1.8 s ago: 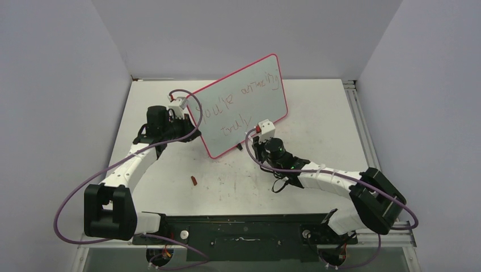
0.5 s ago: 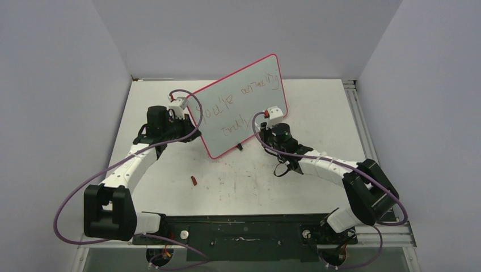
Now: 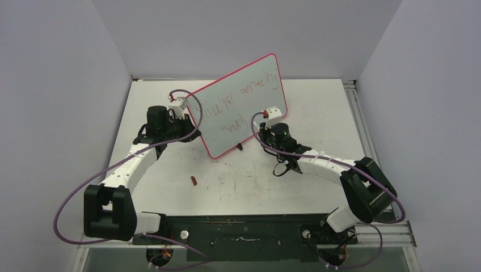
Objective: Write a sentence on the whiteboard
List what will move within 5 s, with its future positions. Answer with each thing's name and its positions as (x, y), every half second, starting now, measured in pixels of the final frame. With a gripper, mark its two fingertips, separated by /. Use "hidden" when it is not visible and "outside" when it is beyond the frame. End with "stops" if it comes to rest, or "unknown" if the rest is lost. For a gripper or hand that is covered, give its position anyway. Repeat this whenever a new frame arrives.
white marker pen: (259, 130) (272, 122) (281, 118) (283, 119) (282, 120) (281, 121) (280, 124) (273, 128) (260, 140) (252, 164) (250, 177)
red marker cap: (194, 180) (194, 180) (194, 180) (194, 180) hidden hidden hidden hidden (207, 154) (229, 178) (231, 183)
robot's left gripper: (199, 132)/(201, 133) (191, 127)/(202, 129) (186, 133)/(200, 135) (183, 159)/(195, 157) (187, 180)/(197, 176) (191, 181)/(197, 179) (195, 179)/(196, 178) (183, 155)/(185, 155) (210, 151)/(212, 153) (231, 182)/(231, 183) (230, 182)/(231, 184)
robot's right gripper: (260, 133)/(263, 132) (274, 125)/(278, 124) (282, 123)/(285, 123) (285, 125)/(288, 124) (283, 126)/(287, 126) (282, 128)/(285, 128) (282, 128)/(285, 128) (276, 132)/(279, 131) (263, 140)/(266, 138) (260, 170)/(261, 169) (259, 177)/(260, 176)

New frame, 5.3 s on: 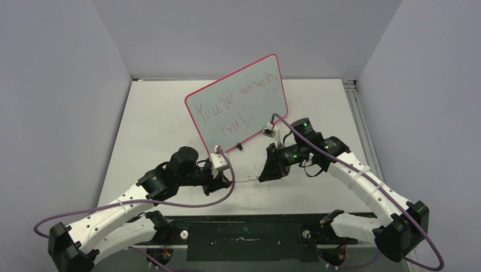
white marker pen: (250, 180) (249, 179) (248, 180) (248, 181) (247, 185) (248, 189) (247, 195) (245, 197) (243, 199) (240, 201) (238, 203)
red marker cap: (230, 183) (230, 183) (230, 184) (230, 185) (229, 191) (232, 193) (232, 200) (230, 202) (229, 204) (227, 206) (225, 208)
robot's left gripper: (229, 182)/(230, 184) (229, 183)/(230, 184) (230, 183)/(230, 185) (230, 184)/(231, 186) (230, 189)/(231, 191) (231, 191)/(231, 193) (231, 198)/(231, 200) (230, 199)/(230, 202) (229, 201)/(229, 204) (227, 204)/(227, 206) (225, 205)/(226, 207)
robot's right gripper: (259, 179)/(260, 178) (259, 179)/(260, 177) (259, 180)/(259, 178) (258, 180)/(259, 179) (256, 184)/(257, 183) (255, 187)/(256, 186) (251, 196)/(252, 194) (250, 197)/(250, 196) (248, 200)/(249, 198) (245, 202)/(246, 200) (243, 204)/(244, 202)

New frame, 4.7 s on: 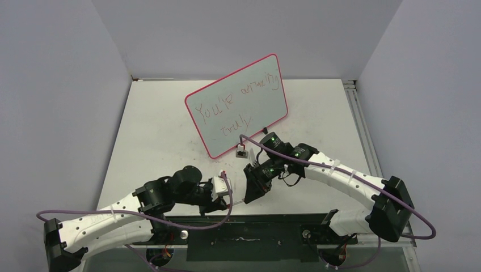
white marker pen: (240, 202) (237, 204) (236, 204) (234, 206) (231, 208) (256, 168) hidden (310, 149) stops
red marker cap: (226, 207) (225, 208) (224, 209) (221, 211) (218, 213) (244, 167) hidden hidden (310, 136) stops
robot's left gripper: (227, 204)/(227, 206) (225, 206)/(225, 208) (224, 206)/(224, 208) (223, 207)/(223, 209) (227, 202)/(227, 204) (209, 159)/(223, 175) (159, 141)/(183, 142) (147, 145)/(170, 139) (143, 147)/(166, 140) (129, 144)/(153, 134) (126, 144)/(151, 134)
robot's right gripper: (245, 202)/(246, 200) (243, 204)/(243, 202) (241, 205)/(242, 203) (240, 206)/(241, 204) (239, 206)/(240, 205) (258, 167)/(260, 166) (299, 145)/(302, 146) (310, 145)/(312, 146) (305, 142)/(322, 149) (318, 122)/(339, 129) (318, 120)/(341, 126)

